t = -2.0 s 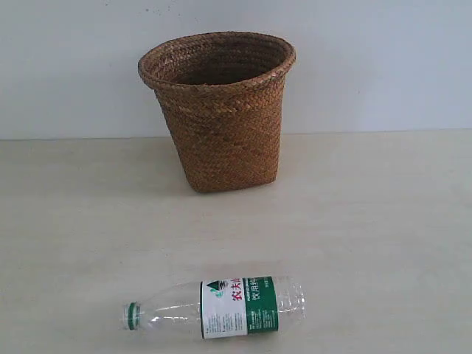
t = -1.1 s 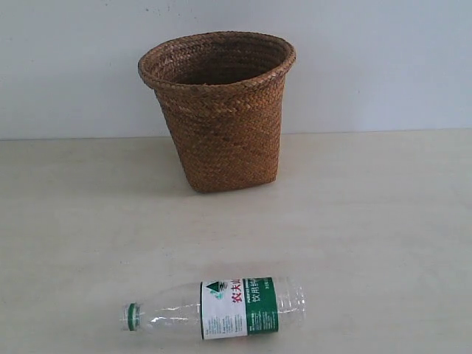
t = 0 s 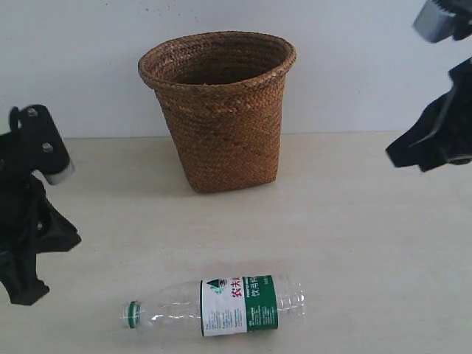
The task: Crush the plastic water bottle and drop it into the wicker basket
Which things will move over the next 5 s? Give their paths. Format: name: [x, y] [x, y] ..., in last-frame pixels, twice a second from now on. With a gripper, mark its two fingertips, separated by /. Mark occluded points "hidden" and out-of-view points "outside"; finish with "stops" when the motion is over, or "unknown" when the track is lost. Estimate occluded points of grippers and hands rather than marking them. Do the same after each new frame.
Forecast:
robot's left gripper: [69, 235]/[70, 239] [122, 275]/[117, 310] [138, 284]/[131, 336] [143, 292]/[136, 333] [142, 298]/[137, 327] stops
robot's right gripper: [394, 157]/[395, 156] [320, 240]/[320, 240] [306, 248]/[306, 248] [294, 242]/[294, 242] [232, 261]/[233, 261] [205, 289]/[205, 289] [211, 310]/[211, 310] [219, 313]/[219, 313] [224, 276]/[225, 276] [240, 265]/[240, 265] [245, 302]/[245, 302]

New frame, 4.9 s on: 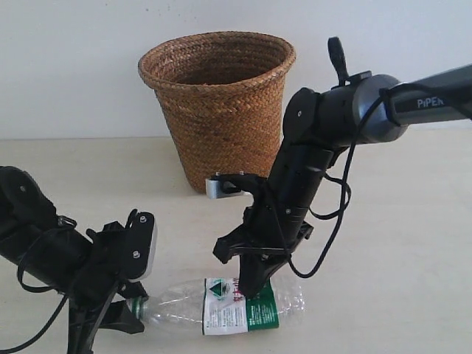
clear plastic water bottle: [216, 306] [216, 308] [220, 292] [226, 262] [219, 131] [220, 37] [237, 78] hidden hidden hidden hidden
robot's left gripper: [144, 300]/[140, 328] [143, 300]/[139, 328] [143, 297]/[139, 325] [144, 267]/[141, 296] [171, 182]/[170, 210] outside/[185, 56] [139, 5]/[142, 9] [133, 96]/[136, 99] [49, 181]/[52, 184] [13, 164]/[16, 166] outside
robot's right gripper: [247, 296]/[248, 296] [242, 313]/[242, 313] [247, 273]/[247, 273] [315, 184]/[315, 184] [464, 182]/[465, 182] [423, 207]/[423, 207] [407, 196]/[407, 196] outside outside outside outside

